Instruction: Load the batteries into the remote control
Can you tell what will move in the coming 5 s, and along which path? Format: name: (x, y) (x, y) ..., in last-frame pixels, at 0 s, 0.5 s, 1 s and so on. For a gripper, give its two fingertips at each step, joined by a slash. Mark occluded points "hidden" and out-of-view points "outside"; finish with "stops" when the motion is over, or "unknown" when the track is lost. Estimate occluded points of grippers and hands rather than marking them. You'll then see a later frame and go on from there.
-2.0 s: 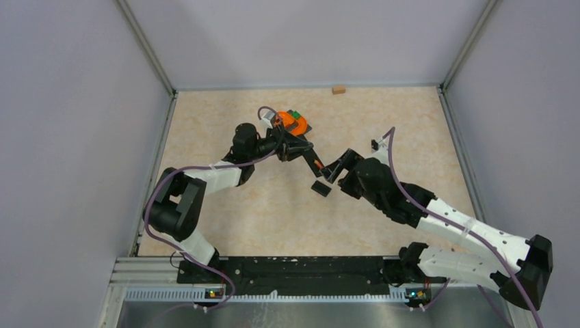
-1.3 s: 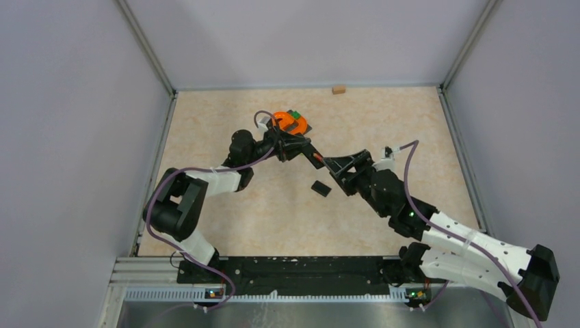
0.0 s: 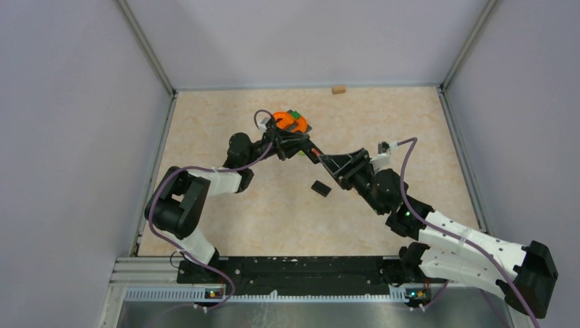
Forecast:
robot's right gripper: (320, 156)/(324, 162) (322, 154)/(325, 160) (322, 157)/(323, 161) (322, 160)/(323, 163) (321, 165)/(323, 168) (320, 168)/(323, 172) (320, 169)/(322, 173) (329, 173)/(335, 181) (322, 161)/(328, 171) (310, 157)/(318, 165) (311, 156)/(313, 159)

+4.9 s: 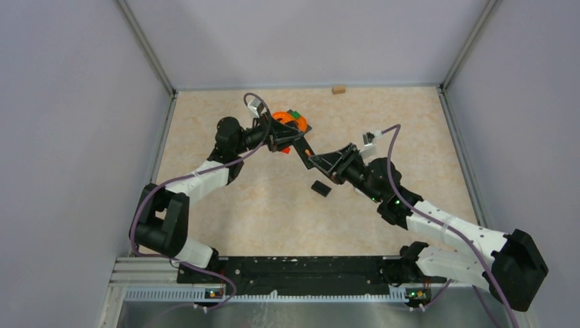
black remote control: (301, 149) (299, 155) (298, 158) (297, 159) (297, 158) (295, 158) (292, 161) (292, 161) (292, 161) (293, 162) (296, 164)
orange and black battery: (310, 156) (308, 164) (307, 170) (306, 171) (305, 169) (303, 169) (300, 172) (300, 173) (300, 173) (301, 174) (304, 176)
robot's left gripper: (303, 135)/(303, 132) (302, 140)/(303, 137) (302, 146)/(303, 145) (302, 146)/(303, 145) (302, 144)/(303, 143) (297, 145)/(298, 144) (293, 150)/(295, 148) (293, 150)/(295, 149) (294, 150)/(295, 149) (294, 151)/(295, 150) (299, 153)/(301, 152)
robot's right gripper: (311, 156)/(313, 160) (310, 156)/(318, 163) (302, 156)/(313, 154) (302, 169)/(312, 165) (304, 166)/(307, 165) (318, 163)/(333, 165) (385, 193)/(390, 196) (383, 195)/(391, 200) (382, 192)/(388, 196) (385, 194)/(386, 195) (368, 170)/(369, 170)

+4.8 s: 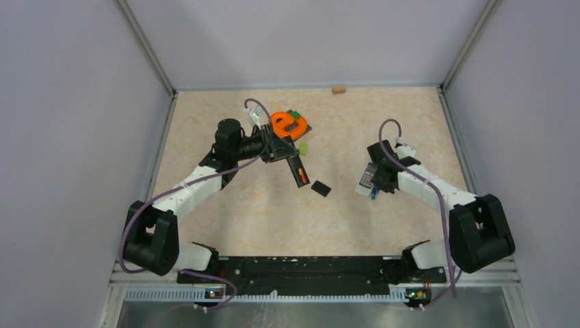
black remote control: (295, 163) (300, 166) (300, 165) (301, 164) (302, 162) (303, 162) (303, 158) (303, 153) stops
orange and black battery: (303, 176) (308, 178) hidden hidden hidden hidden hidden (312, 162) hidden hidden hidden
robot's left gripper: (298, 152)/(299, 151) (304, 154)/(305, 153) (306, 153)/(307, 152) (306, 151)/(307, 150) (307, 150)/(308, 148) (307, 149)/(308, 148) (306, 145)/(307, 144) (305, 137)/(305, 136) stops
robot's right gripper: (381, 186)/(381, 186) (332, 160)/(333, 160) (304, 164)/(305, 164) (304, 167)/(305, 166) (305, 169)/(307, 168) (304, 169)/(314, 165) (316, 157)/(338, 162) (310, 157)/(326, 169) (306, 148)/(315, 163) (303, 150)/(310, 161) (304, 153)/(308, 159)

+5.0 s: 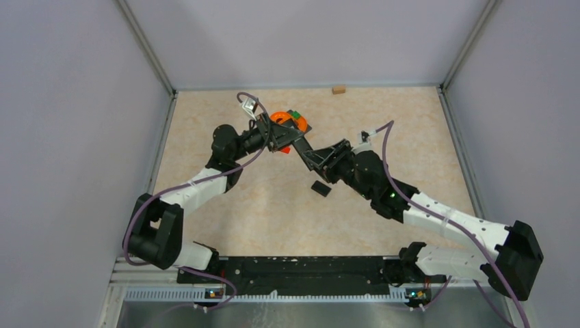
black remote control: (303, 150) (302, 150) (279, 155) (266, 159) (266, 160) (266, 160) (270, 159) (277, 157) (285, 157) stops
orange and black battery: hidden hidden (288, 163) (277, 167) (277, 168) (277, 169) (281, 167) (288, 165) (294, 165) hidden hidden
orange and black battery: hidden (308, 160) (286, 166) (274, 169) (274, 170) (275, 170) (278, 169) (285, 167) (291, 167) hidden hidden
robot's left gripper: (303, 134)/(303, 132) (303, 134)/(303, 132) (277, 141)/(279, 140) (264, 148)/(266, 147) (265, 149)/(267, 147) (266, 149)/(268, 147) (268, 148)/(270, 147) (277, 145)/(278, 143) (286, 147)/(288, 145) stops
robot's right gripper: (304, 153)/(308, 159) (306, 151)/(316, 163) (325, 160)/(343, 163) (318, 193)/(340, 181) (317, 196)/(332, 184) (317, 199)/(330, 188) (321, 194)/(329, 188) (323, 186)/(331, 181) (310, 183)/(318, 178) (299, 180)/(308, 174) (297, 175)/(306, 170)

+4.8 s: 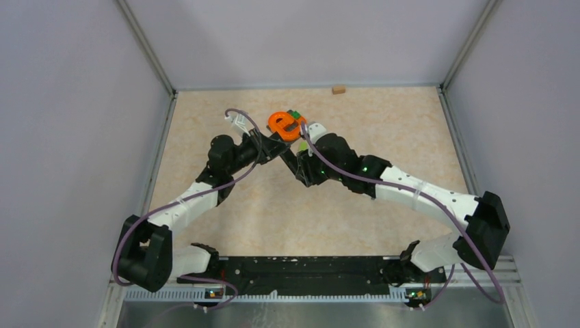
black remote control: (288, 158) (288, 159) (287, 159) (287, 159) (287, 158) (286, 159) (286, 159) (285, 160) (276, 165) (267, 164) (261, 164)
orange and black battery: hidden hidden hidden hidden hidden hidden hidden hidden (286, 175) (277, 174) (272, 174)
orange and black battery: hidden hidden hidden hidden hidden hidden hidden hidden (283, 176) (275, 176) (270, 176)
robot's left gripper: (288, 145)/(289, 145) (288, 147)/(290, 146) (288, 147)/(290, 146) (289, 148)/(291, 147) (291, 146)/(292, 145) (290, 146)/(291, 145) (289, 148)/(291, 147) (287, 150)/(289, 149) (268, 155)/(271, 153) (261, 157)/(264, 155) (260, 156)/(262, 154)
robot's right gripper: (298, 175)/(307, 170) (297, 177)/(305, 172) (295, 180)/(304, 174) (295, 180)/(303, 175) (295, 179)/(304, 173) (294, 179)/(303, 173) (292, 180)/(302, 174) (292, 179)/(303, 174) (296, 194)/(311, 187) (287, 228)/(292, 227) (302, 234)/(303, 233)

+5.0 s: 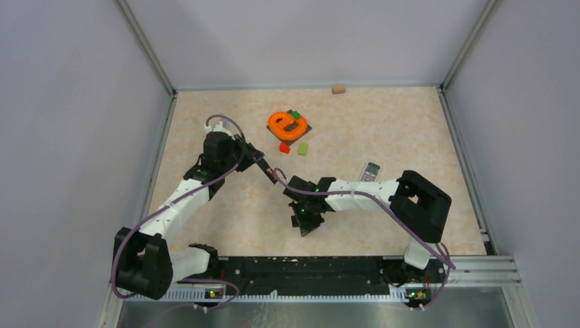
black remote control: (261, 164) (261, 163) (252, 161) (242, 163) (235, 163) (235, 165) (244, 164) (263, 163) (274, 164) stops
black battery cover: (300, 220) (295, 213) (290, 213) (287, 214) (285, 214) hidden hidden hidden hidden hidden hidden
orange and black battery: (272, 174) (272, 172) (264, 169) (254, 170) (248, 171) (249, 172) (257, 172) hidden hidden hidden hidden
orange and black battery: (270, 176) (270, 174) (262, 170) (253, 172) (247, 172) (248, 174) (255, 174) hidden hidden hidden hidden
robot's left gripper: (260, 156)/(262, 154) (259, 155)/(262, 153) (250, 153)/(252, 150) (239, 153)/(241, 150) (229, 157)/(231, 154) (228, 160)/(230, 157) (238, 158)/(241, 155) (272, 153)/(274, 152) (281, 153)/(282, 153) stops
robot's right gripper: (303, 233)/(303, 233) (305, 213)/(305, 213) (293, 202)/(302, 201) (283, 218)/(302, 212) (285, 219)/(302, 213) (289, 219)/(300, 215) (296, 217)/(305, 213) (306, 196)/(315, 191) (298, 191)/(306, 184) (291, 185)/(299, 178) (288, 185)/(296, 178)

